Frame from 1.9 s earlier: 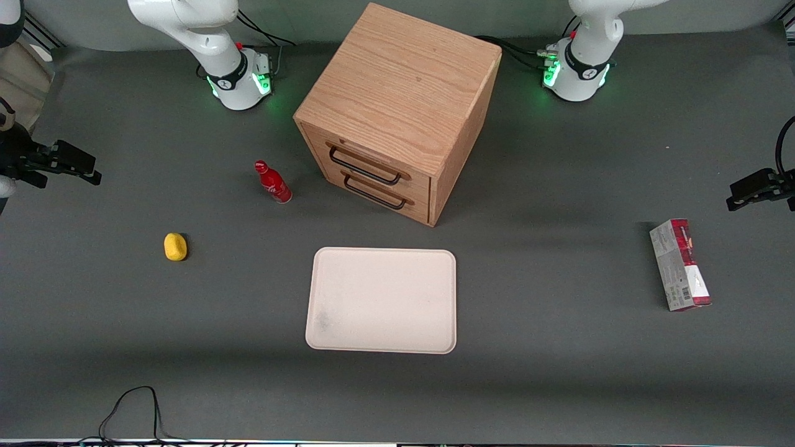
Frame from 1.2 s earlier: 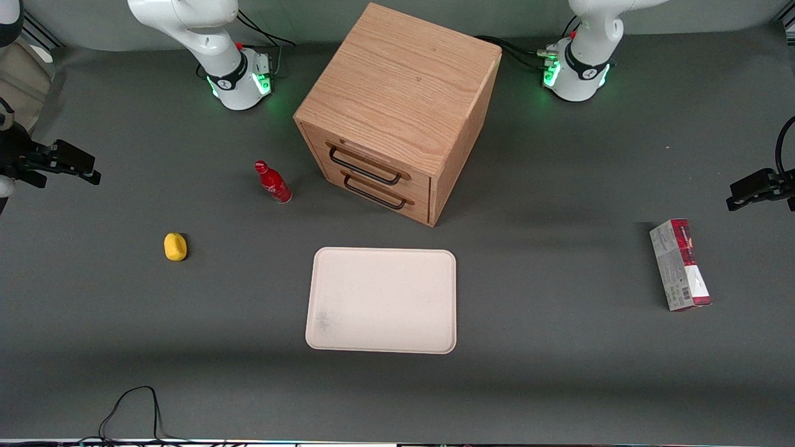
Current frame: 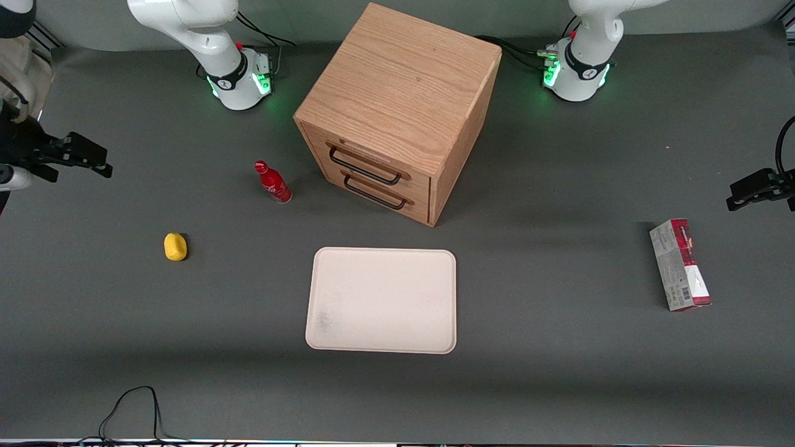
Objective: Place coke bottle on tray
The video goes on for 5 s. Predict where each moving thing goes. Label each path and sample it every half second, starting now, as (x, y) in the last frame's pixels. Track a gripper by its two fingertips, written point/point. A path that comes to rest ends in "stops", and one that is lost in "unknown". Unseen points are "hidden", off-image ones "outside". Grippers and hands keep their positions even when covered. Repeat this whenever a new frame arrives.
red coke bottle: (273, 181) (273, 181) (273, 181) (273, 181) (273, 181) (273, 181) (273, 181) (273, 181) (273, 181) (271, 180) (252, 163)
gripper: (60, 177)/(110, 174) (119, 155)/(168, 151) (172, 133)/(217, 130) (192, 117)/(235, 113) (206, 125)/(247, 121) (225, 147)/(263, 144) (240, 163)/(275, 161) (246, 168)/(279, 168) (253, 170)/(275, 169) (258, 170)/(270, 170) (238, 152)/(252, 152)

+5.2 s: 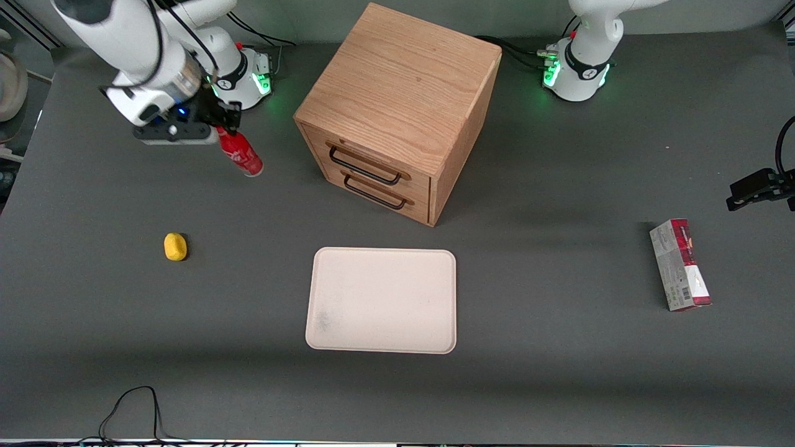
red coke bottle: (238, 150) (221, 135) (255, 195) (282, 239) (298, 264) (314, 289) (323, 300) stops
gripper: (220, 133)/(235, 133) (196, 110)/(213, 110) (227, 175)/(244, 175) (268, 228)/(285, 227) (276, 245)/(292, 245) (298, 280)/(313, 279) (310, 289)/(323, 289) (312, 292)/(325, 292) (312, 295)/(326, 295) (299, 295)/(336, 296) (275, 264)/(318, 265)

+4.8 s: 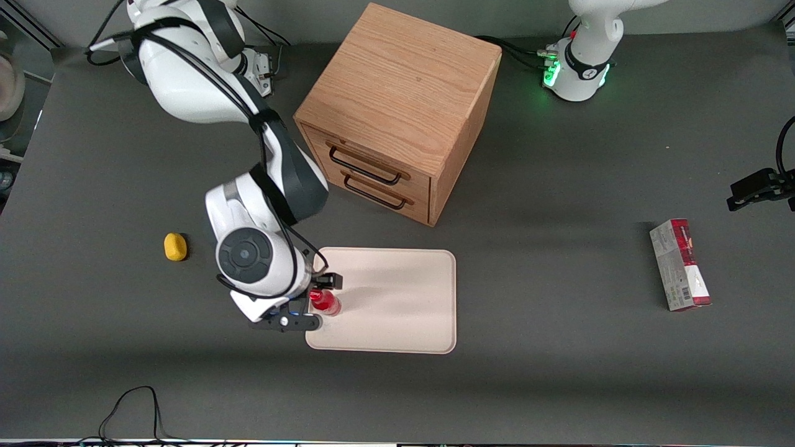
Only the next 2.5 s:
gripper: (290, 284)/(331, 285) (244, 222)/(293, 223) (177, 176)/(229, 179) (111, 166)/(161, 169) (70, 161)/(117, 164) (66, 162)/(113, 164)

